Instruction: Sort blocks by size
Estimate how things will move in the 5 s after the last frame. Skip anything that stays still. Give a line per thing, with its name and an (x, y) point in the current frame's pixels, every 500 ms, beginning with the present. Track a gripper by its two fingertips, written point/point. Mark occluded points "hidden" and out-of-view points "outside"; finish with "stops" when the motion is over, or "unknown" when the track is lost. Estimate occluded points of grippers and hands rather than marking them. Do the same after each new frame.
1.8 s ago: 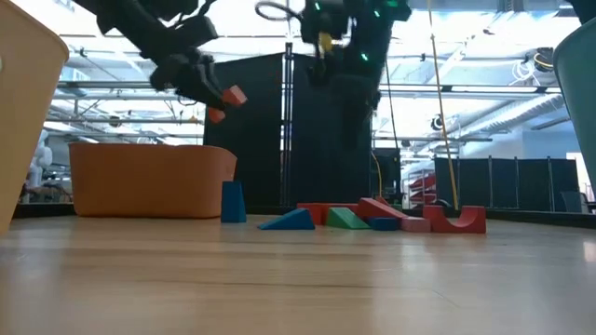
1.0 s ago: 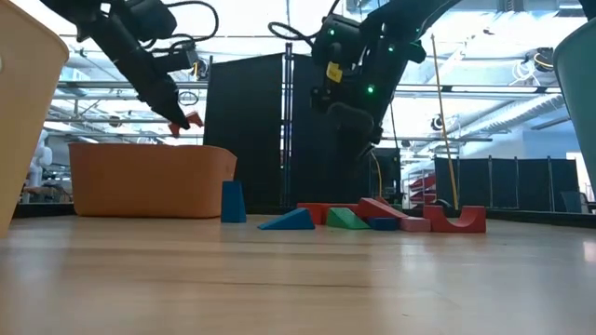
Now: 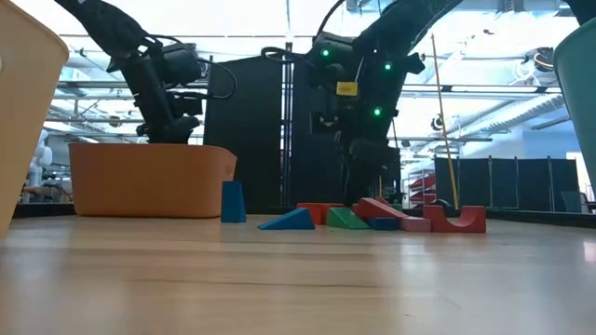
orange arch block: (339, 213) (341, 213) (342, 212) (336, 207) (310, 187) (294, 170) (282, 156) (271, 141) (267, 131) (265, 122) (265, 115)
red rectangular block: (310, 213) (310, 213) (310, 213) (309, 213) (299, 212) stops
robot's left gripper: (179, 166)/(187, 168) (183, 157)/(193, 158) (189, 140)/(197, 140) (206, 123)/(211, 124) (233, 101)/(230, 103) (242, 101)/(233, 104) (260, 122)/(245, 132) (265, 113)/(246, 126) (261, 114)/(240, 127) (267, 104)/(246, 119) (266, 105)/(251, 116)
robot's right gripper: (347, 203)/(344, 196) (345, 209)/(343, 206) (343, 223)/(342, 221) (334, 212)/(333, 211) (305, 195)/(304, 194) (271, 159)/(271, 160) (267, 151)/(267, 153) (260, 133)/(260, 135) (259, 126)/(258, 130) (258, 114)/(257, 118) (258, 107)/(257, 111)

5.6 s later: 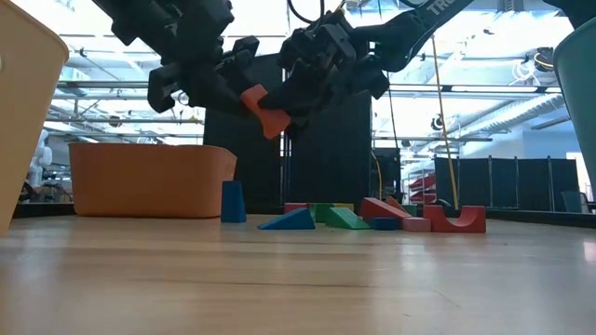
orange arch block: (265, 112) (264, 115) (265, 114) (267, 111) (268, 116) (261, 124) (241, 130) (222, 136) hidden hidden hidden
robot's left gripper: (267, 100)/(252, 110) (275, 87)/(255, 100) (271, 93)/(250, 108) (269, 93)/(255, 103) (268, 106)/(258, 114) (267, 110)/(262, 116) (246, 104)/(245, 109) (218, 128)/(219, 132) (196, 146)/(199, 148) (201, 143)/(205, 145) (202, 143)/(206, 144)
robot's right gripper: (258, 106)/(257, 110) (257, 108)/(255, 112) (259, 102)/(257, 106) (259, 102)/(258, 106) (259, 120)/(259, 127) (281, 122)/(284, 127) (319, 154)/(323, 152) (338, 182)/(338, 178) (340, 183)/(340, 179) (342, 184)/(343, 181) (337, 181)/(338, 178)

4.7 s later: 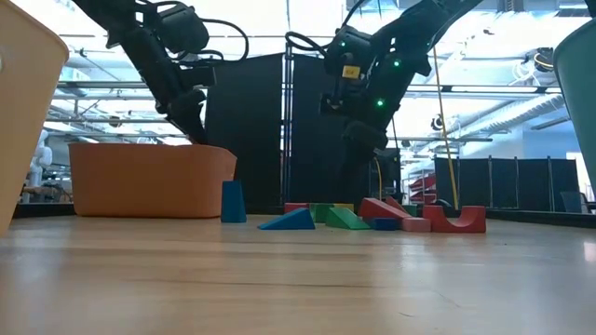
yellow rectangular block: (344, 212) (344, 212) (344, 212) (344, 212) (344, 212) (344, 212) (341, 211) (327, 178) (311, 147) (295, 118) (279, 89)
robot's left gripper: (201, 143)/(205, 145) (201, 143)/(205, 145) (200, 142)/(207, 144) (218, 130)/(227, 131) (227, 129)/(235, 128) (234, 122)/(242, 119) (238, 113)/(245, 112) (242, 112)/(249, 113) (254, 103)/(254, 101) (262, 101)/(256, 110) (267, 90)/(256, 103)
robot's right gripper: (339, 182)/(339, 179) (335, 180)/(336, 177) (335, 196)/(334, 192) (354, 219)/(354, 212) (348, 219)/(348, 213) (341, 215)/(340, 210) (340, 215)/(340, 214) (329, 180)/(329, 179) (306, 139)/(305, 140) (290, 94)/(288, 96) (286, 73)/(284, 75)

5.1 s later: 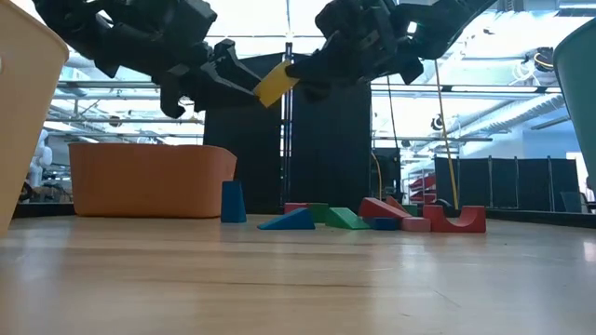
yellow rectangular block: (276, 84) (275, 70) (274, 65) (275, 65) (271, 70) (263, 78) (253, 89) (235, 113) (217, 137) (207, 152) hidden
robot's left gripper: (268, 85)/(258, 98) (270, 69)/(257, 81) (277, 61)/(265, 73) (281, 65)/(272, 73) (280, 69)/(274, 74) (275, 76)/(274, 82) (246, 94)/(248, 98) (224, 121)/(228, 124) (200, 146)/(207, 148) (188, 157)/(195, 157) (186, 156)/(199, 156)
robot's right gripper: (286, 71)/(284, 73) (285, 56)/(282, 59) (284, 52)/(281, 54) (285, 54)/(282, 56) (285, 50)/(279, 55) (306, 66)/(301, 77) (306, 89)/(304, 97) (306, 109)/(307, 114) (306, 185)/(307, 184) (313, 193)/(314, 191) (314, 207)/(315, 204)

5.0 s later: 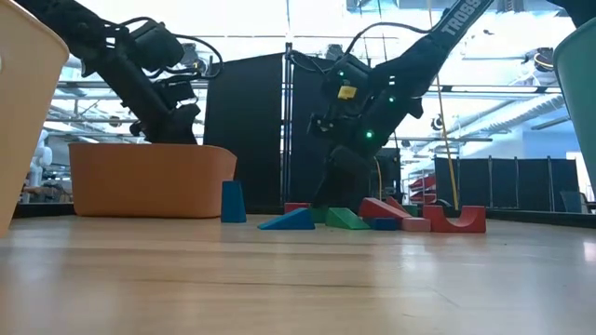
green arch block: (318, 213) (318, 213) (318, 213) (316, 208) (296, 176) (271, 132) (254, 105) (249, 87) (249, 70) (248, 53) (246, 45)
robot's left gripper: (186, 156)/(199, 156) (191, 151)/(203, 151) (197, 145)/(209, 145) (203, 144)/(215, 141) (227, 122)/(236, 110) (236, 113)/(241, 100) (241, 104)/(241, 95) (244, 96)/(240, 88) (250, 61)/(240, 42) (263, 65)/(254, 47) (267, 51)/(252, 33)
robot's right gripper: (314, 207)/(315, 204) (316, 209)/(317, 206) (317, 209)/(317, 208) (316, 208)/(316, 207) (303, 179)/(303, 178) (275, 142)/(275, 140) (261, 113)/(260, 110) (260, 90)/(260, 87) (262, 72)/(262, 70) (257, 59)/(257, 56) (252, 54)/(252, 51)

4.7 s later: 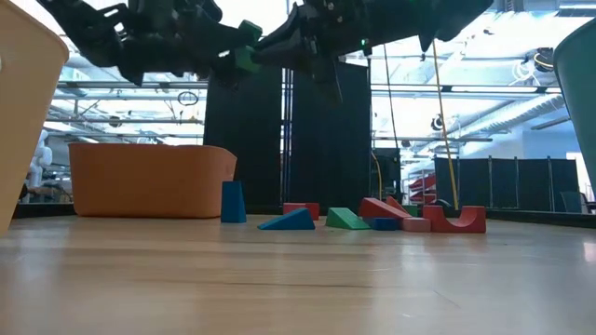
green arch block: (248, 47) (246, 45) (248, 58) (239, 98) (210, 133) hidden hidden hidden hidden hidden hidden
red arch block: hidden hidden hidden hidden hidden hidden hidden hidden hidden (309, 199) (292, 178)
robot's left gripper: (268, 56)/(253, 36) (262, 43)/(252, 31) (265, 61)/(258, 52) (250, 103)/(250, 96) (213, 138)/(217, 136) (198, 152)/(202, 151) (194, 153)/(203, 151) (201, 143)/(209, 141) (205, 136)/(212, 131) (214, 127)/(219, 119) (217, 124)/(221, 114)
robot's right gripper: (255, 56)/(254, 54) (252, 53)/(252, 50) (260, 69)/(261, 63) (286, 98)/(289, 92) (295, 127)/(299, 125) (297, 169)/(300, 167) (298, 176)/(301, 174) (307, 212)/(309, 208) (308, 214)/(309, 213) (310, 206)/(310, 204) (285, 173)/(284, 170)

